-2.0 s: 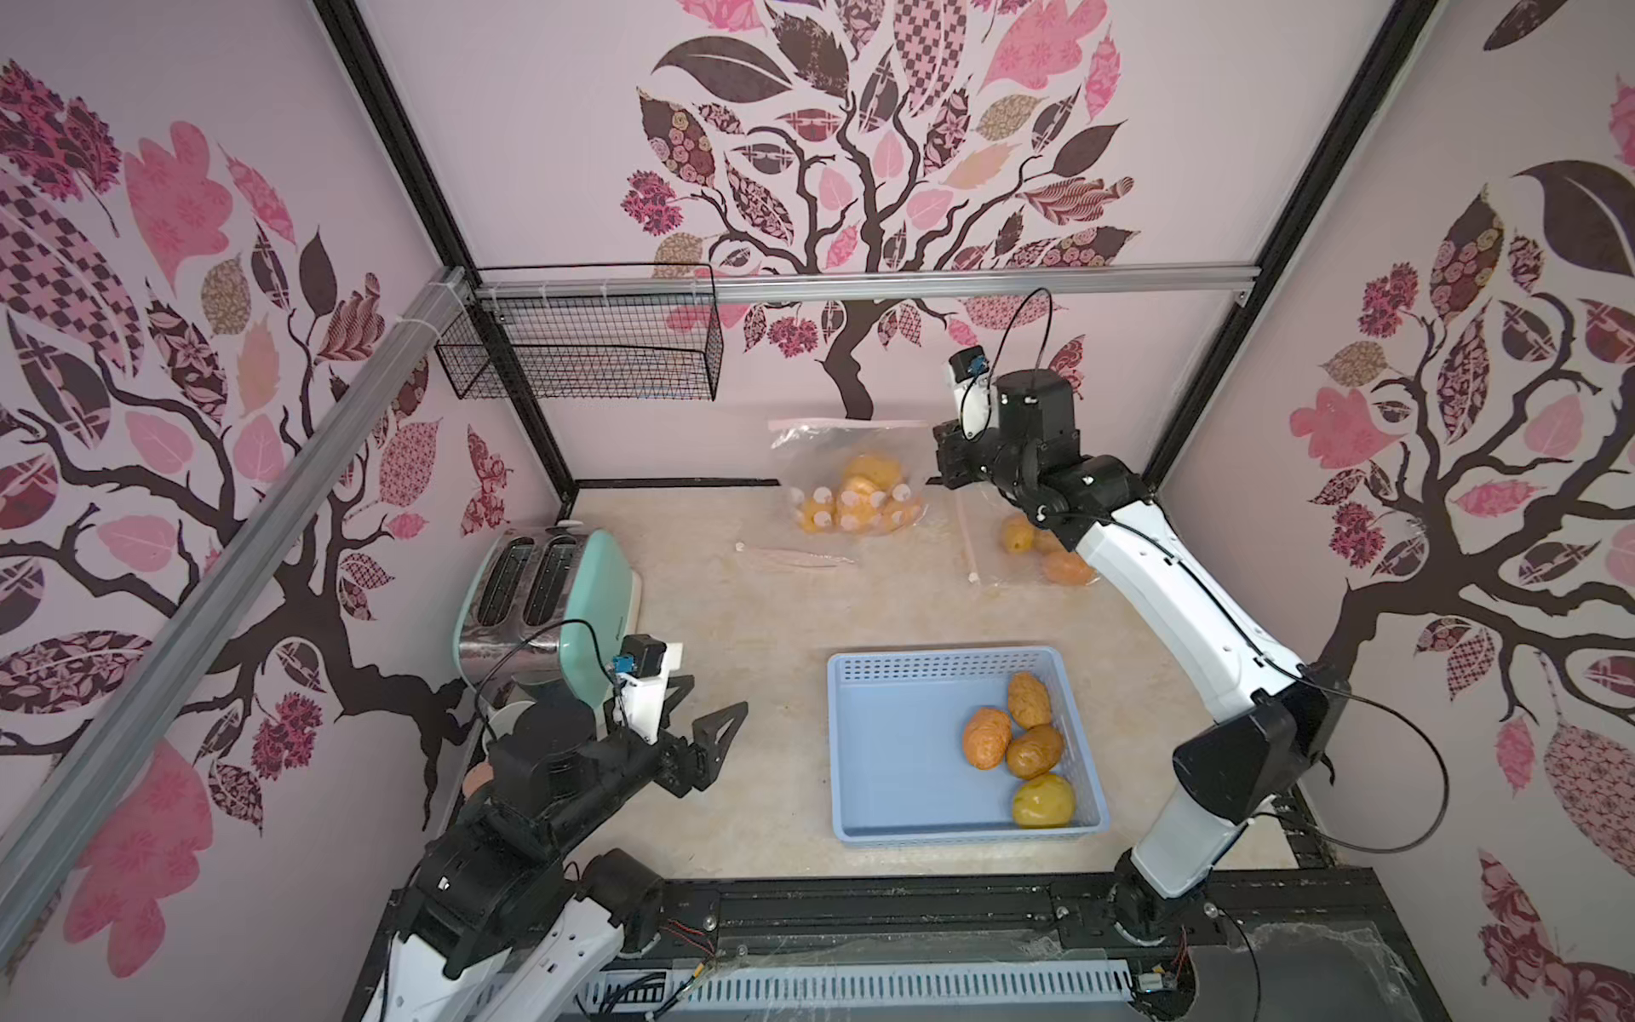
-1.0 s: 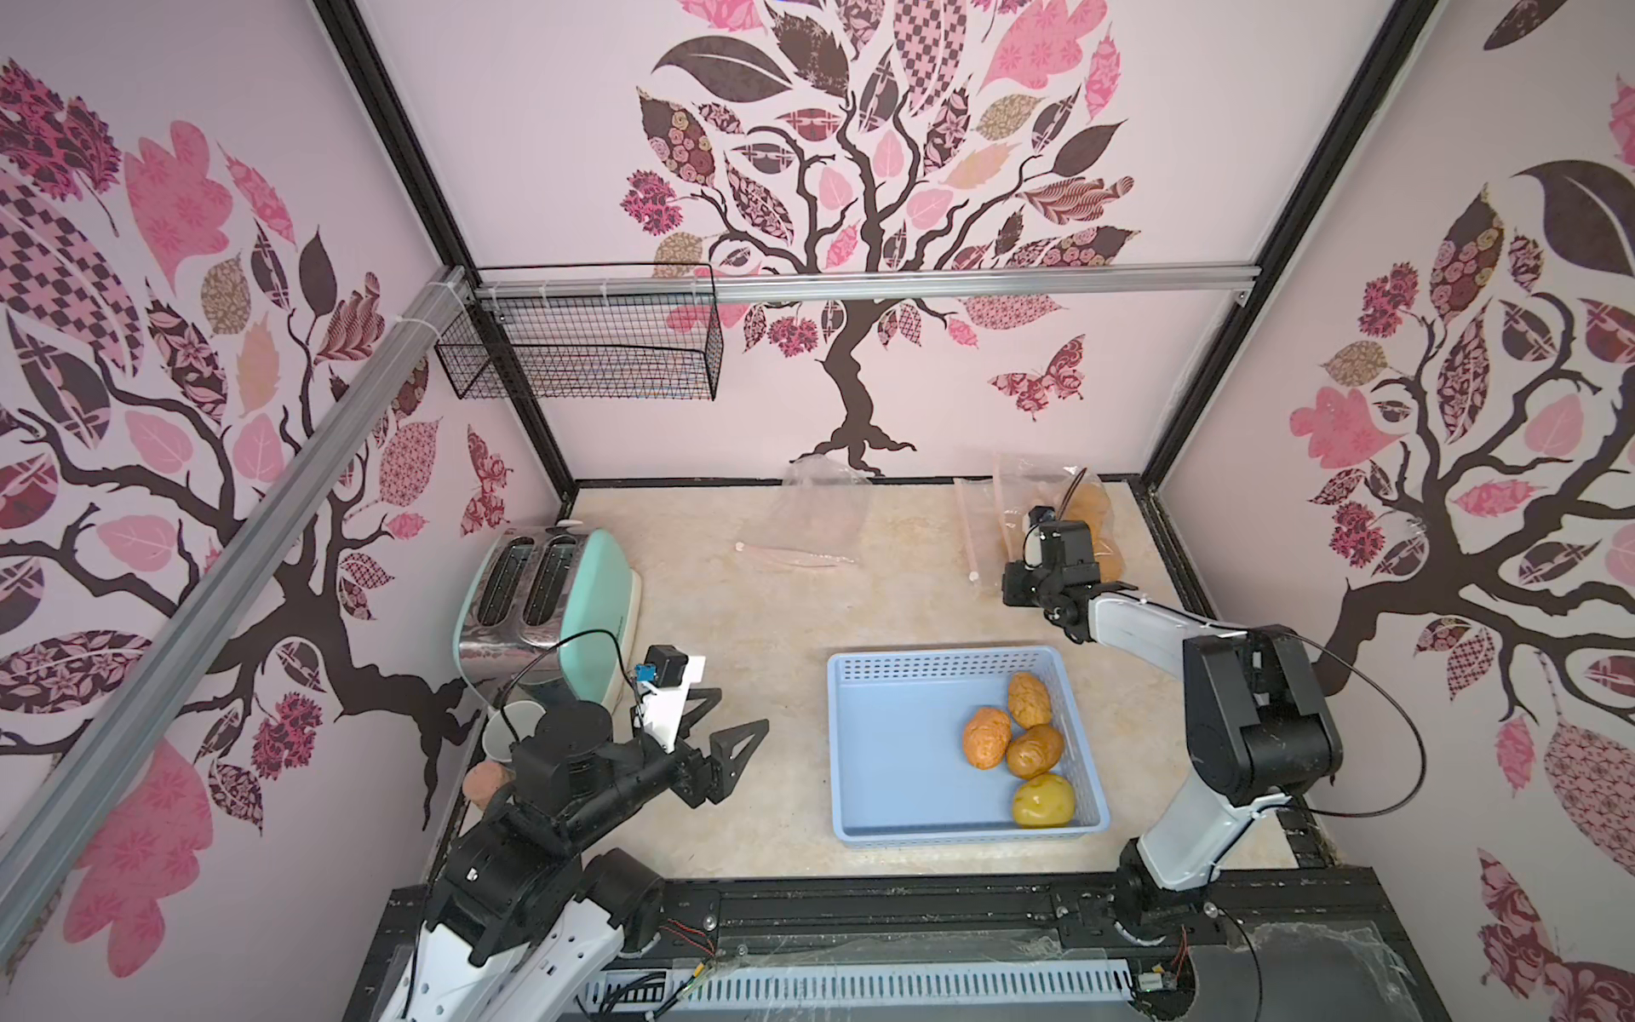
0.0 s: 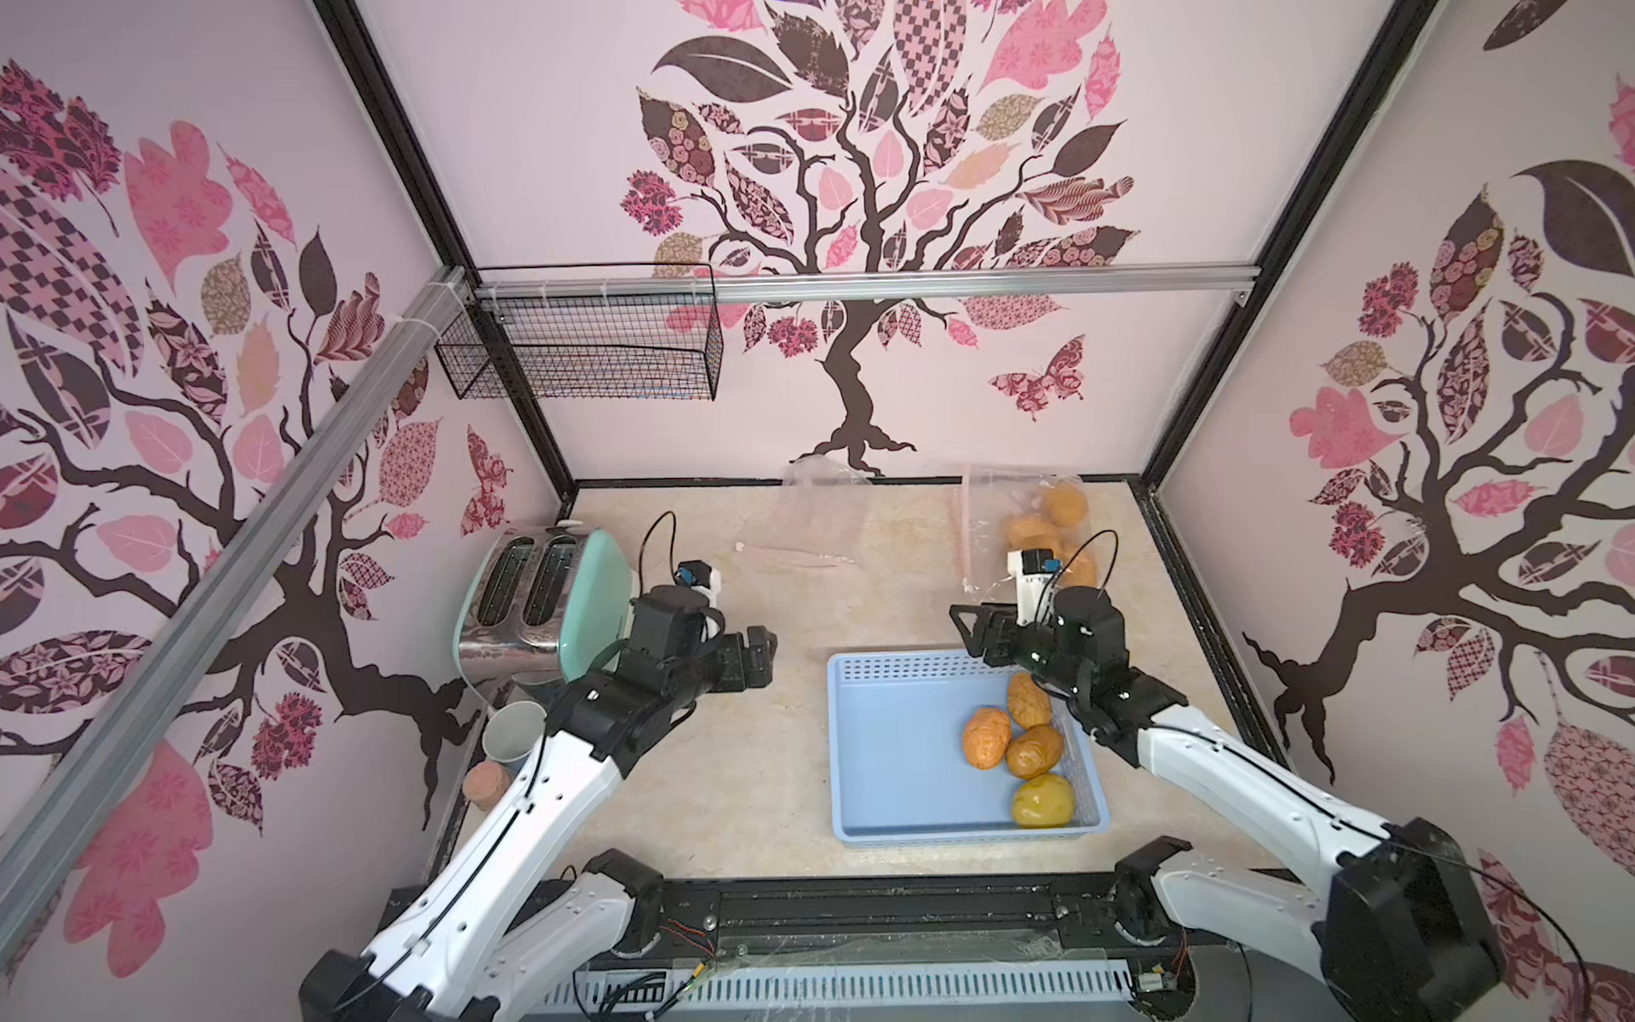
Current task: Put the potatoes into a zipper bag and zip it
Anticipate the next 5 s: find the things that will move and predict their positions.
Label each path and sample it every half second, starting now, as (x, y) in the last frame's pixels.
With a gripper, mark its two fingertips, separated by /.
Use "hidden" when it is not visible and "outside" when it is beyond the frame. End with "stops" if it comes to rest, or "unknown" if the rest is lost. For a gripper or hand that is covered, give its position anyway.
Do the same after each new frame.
clear zipper bag: (807, 516) (807, 516) (807, 516) (807, 516) (807, 516) (807, 516) (807, 516) (810, 511) (812, 496) (792, 485) (710, 621)
robot's left gripper: (710, 645)/(773, 641) (702, 618)/(751, 592) (699, 639)/(741, 608) (746, 573)/(798, 568) (747, 534)/(778, 575) (765, 523)/(781, 566) (770, 521)/(784, 560) (773, 522)/(783, 546) (782, 528)/(782, 529) (737, 516)/(738, 516) (713, 648)/(714, 648)
robot's right gripper: (953, 607)/(982, 606) (953, 619)/(978, 619) (891, 599)/(922, 589) (857, 582)/(890, 564) (890, 620)/(920, 611) (887, 622)/(915, 615) (884, 622)/(911, 615) (881, 627)/(908, 619) (879, 629)/(905, 622) (877, 632)/(902, 624) (811, 656)/(831, 640)

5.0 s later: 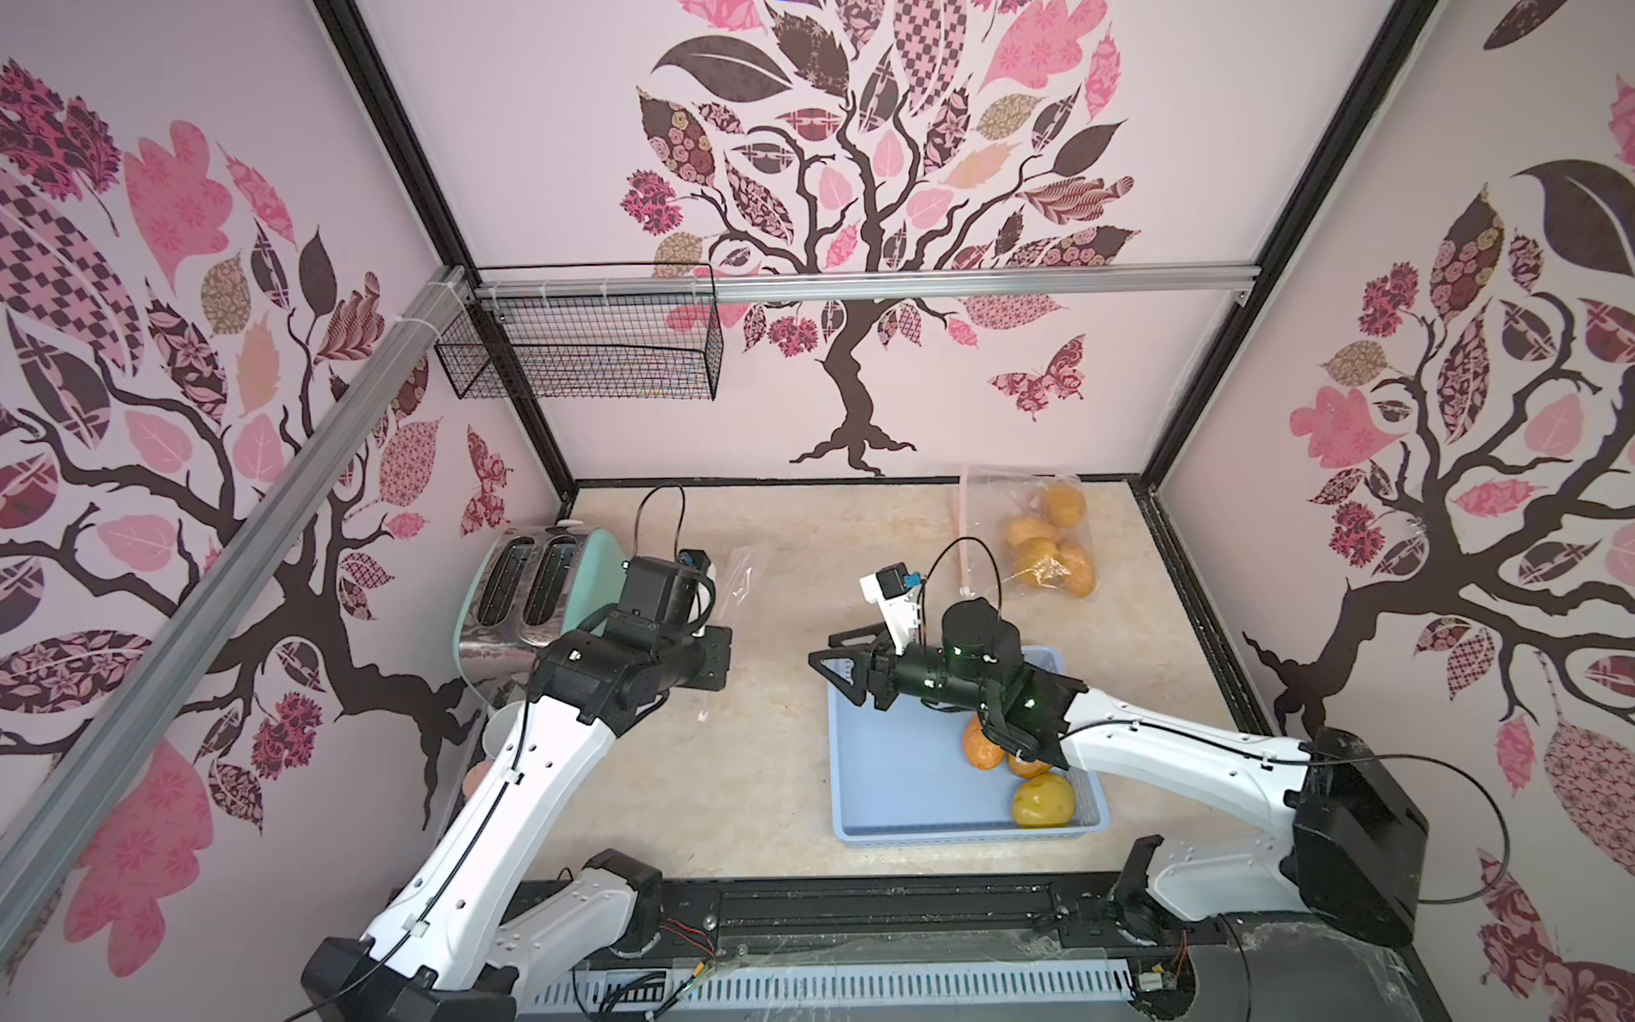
clear zipper bag: (710, 621) (774, 641) stops
robot's left gripper: (713, 648)/(714, 648) (799, 666)/(800, 666) (806, 668)/(806, 668) (806, 670)/(807, 670) (803, 667)/(804, 667) (798, 665)/(799, 665) (804, 662)/(805, 662) (812, 657)/(813, 657) (815, 656)/(816, 656) (813, 658)/(817, 658) (795, 648)/(817, 647)
robot's right gripper: (811, 656)/(831, 640) (795, 649)/(819, 640) (798, 635)/(821, 628) (805, 625)/(826, 619) (807, 639)/(832, 629) (816, 639)/(841, 628) (825, 641)/(851, 628) (829, 637)/(853, 625) (807, 628)/(831, 618) stops

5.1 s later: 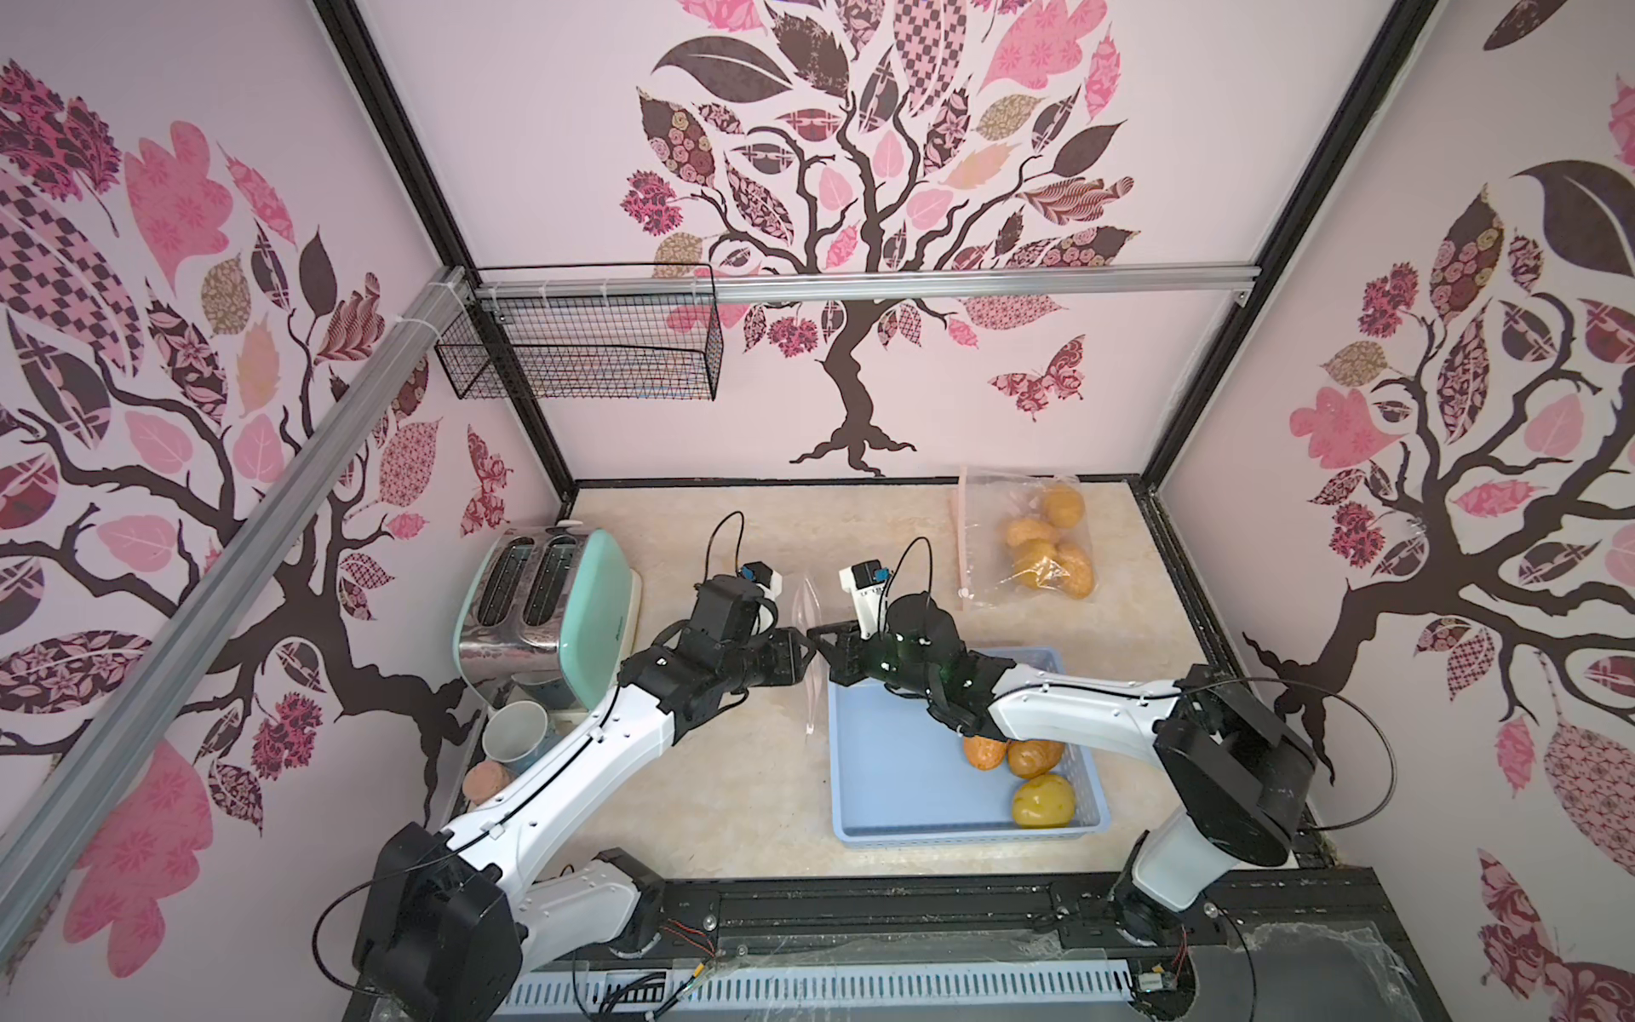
clear zipper bag: (777, 649) (784, 654) (729, 649) (647, 640) (708, 722) (746, 722) (763, 706) (766, 692) (684, 634) (715, 692) (749, 715)
robot's left gripper: (794, 650)/(814, 648) (801, 658)/(813, 657) (808, 656)/(809, 656) (682, 616)/(683, 616) (762, 697)/(763, 697) (802, 682)/(804, 682) (792, 686)/(798, 685) (794, 689)/(795, 689) (707, 634)/(709, 634) (755, 696)/(756, 696) (775, 705)/(776, 705)
robot's right gripper: (808, 634)/(808, 634) (809, 639)/(809, 639) (807, 642)/(821, 638) (841, 607)/(873, 594) (843, 638)/(872, 625) (812, 677)/(833, 673) (807, 662)/(809, 662) (804, 660)/(805, 660) (855, 640)/(892, 629) (951, 694)/(993, 687) (972, 726)/(1018, 723)

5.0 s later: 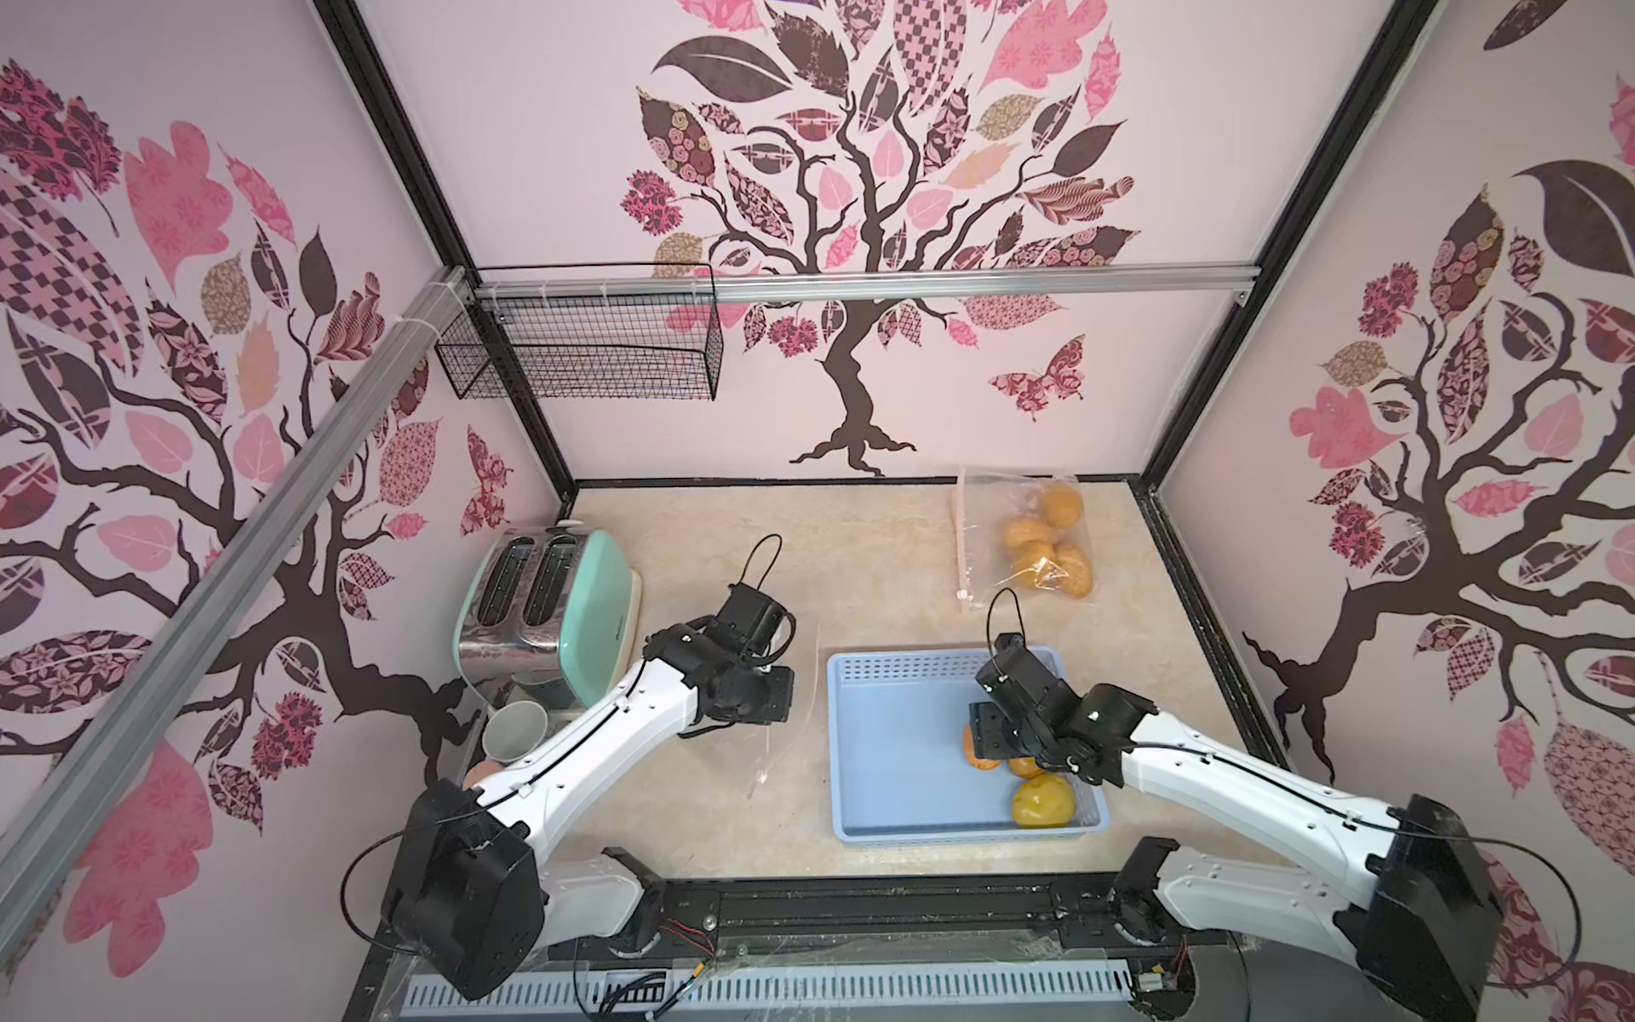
clear zipper bag: (749, 715) (749, 715) (754, 715) (764, 713) (779, 704) stops
round orange potato: (986, 736) (984, 741) (938, 703) (886, 670) (835, 657) (831, 668) (789, 701) (756, 718) stops
brown potato: (1035, 749) (1030, 751) (1030, 750) (1030, 749) (1030, 749) (1030, 749) (1030, 749) (1030, 749) (1017, 740) (999, 728) (981, 715)
robot's left gripper: (775, 705)/(776, 705) (772, 701)/(773, 701) (771, 700)/(772, 700) (803, 694)/(805, 694) (818, 687)/(819, 687) (820, 677)/(821, 677) (815, 677)/(816, 677) stops
robot's right gripper: (972, 725)/(1018, 722) (961, 730)/(1006, 727) (946, 723)/(983, 721) (852, 651)/(878, 648) (817, 644)/(838, 644) (816, 653)/(842, 650) (861, 653)/(898, 642) (986, 707)/(1043, 709) (993, 729)/(1052, 746) (959, 718)/(1014, 729) (943, 712)/(991, 714)

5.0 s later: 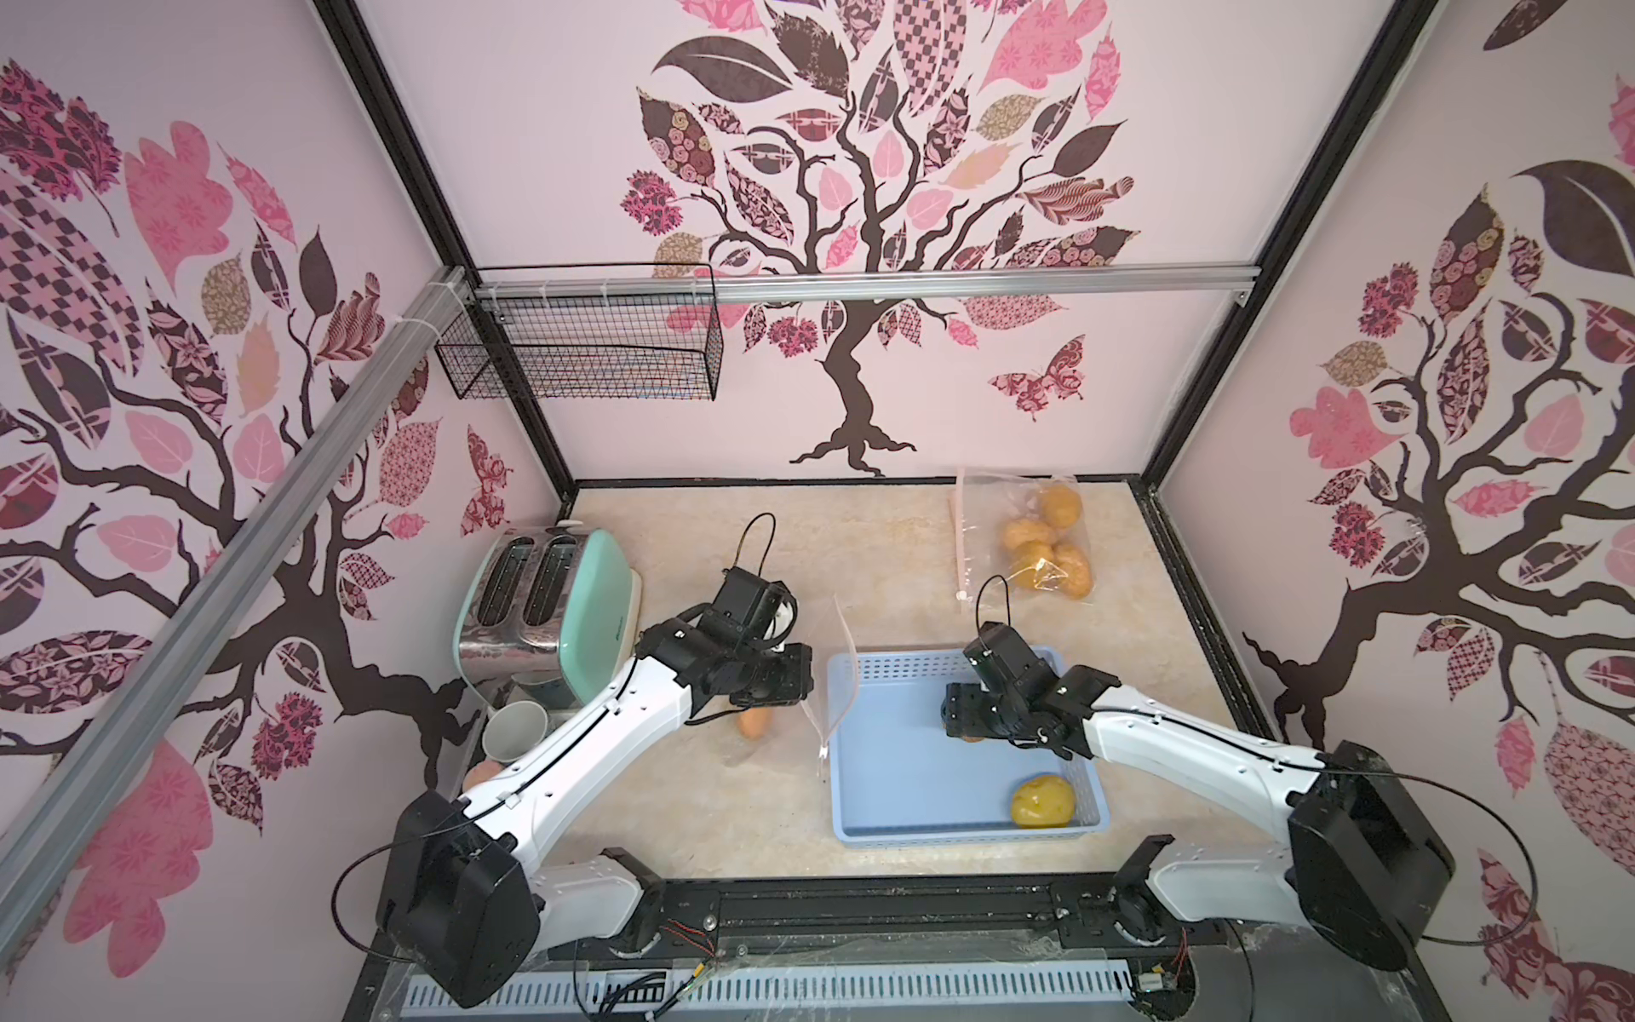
brown potato: (981, 715) (936, 717) (927, 714) (921, 700) (899, 662) (848, 654) (825, 664) (764, 713) stops
robot's right gripper: (943, 712)/(991, 714) (933, 704)/(970, 706) (918, 703)/(964, 716) (910, 714)/(946, 726) (890, 673)/(918, 672) (828, 666)/(851, 660) (812, 669)/(846, 664) (838, 662)/(882, 647) (959, 672)/(1014, 670) (991, 683)/(1047, 686) (989, 692)/(1036, 692)

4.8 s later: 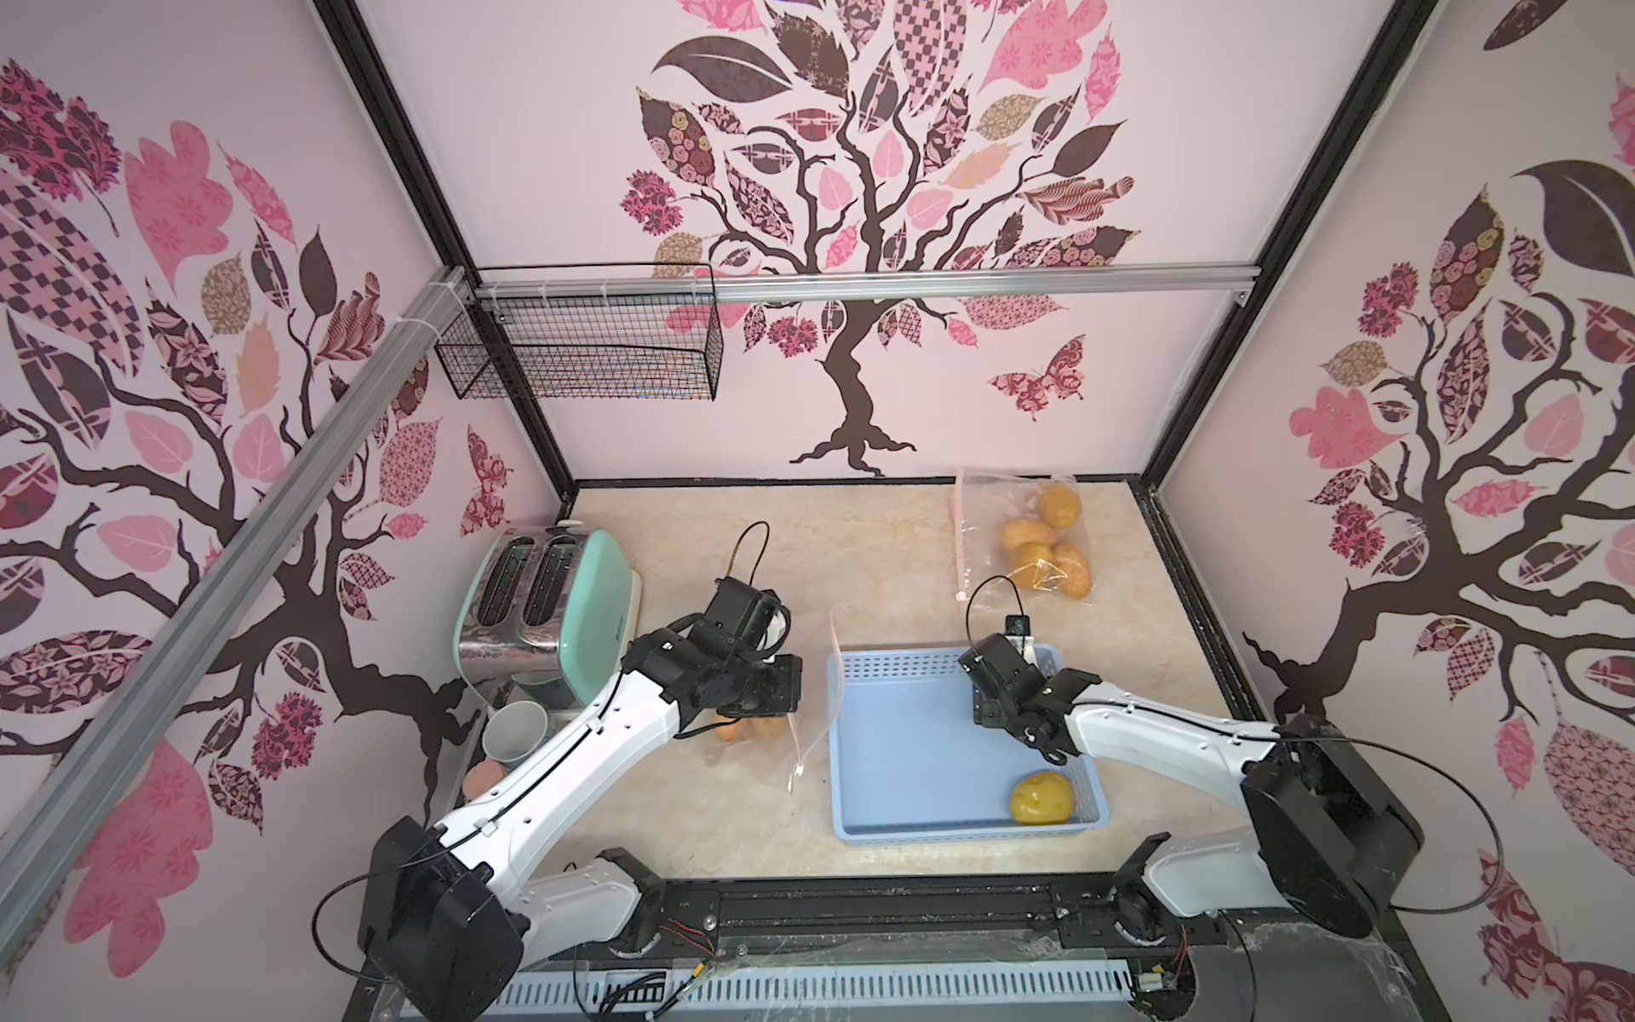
oblong golden potato: hidden hidden (986, 669) (848, 662) (823, 682) (778, 716) (767, 723) stops
yellow-green potato: (1042, 797) (1040, 787) (1037, 784) (1037, 784) (1037, 784) (1037, 784) (1037, 784) (1037, 784) (1023, 788) (997, 787) (993, 788)
robot's right gripper: (988, 693)/(1040, 694) (996, 686)/(1029, 685) (977, 669)/(1000, 670) (851, 659)/(863, 656) (824, 677)/(834, 678) (817, 679)/(841, 679) (946, 674)/(999, 673) (1002, 743)/(1059, 746) (1001, 769)/(1060, 773) (928, 743)/(980, 743) (965, 763)/(1021, 755)

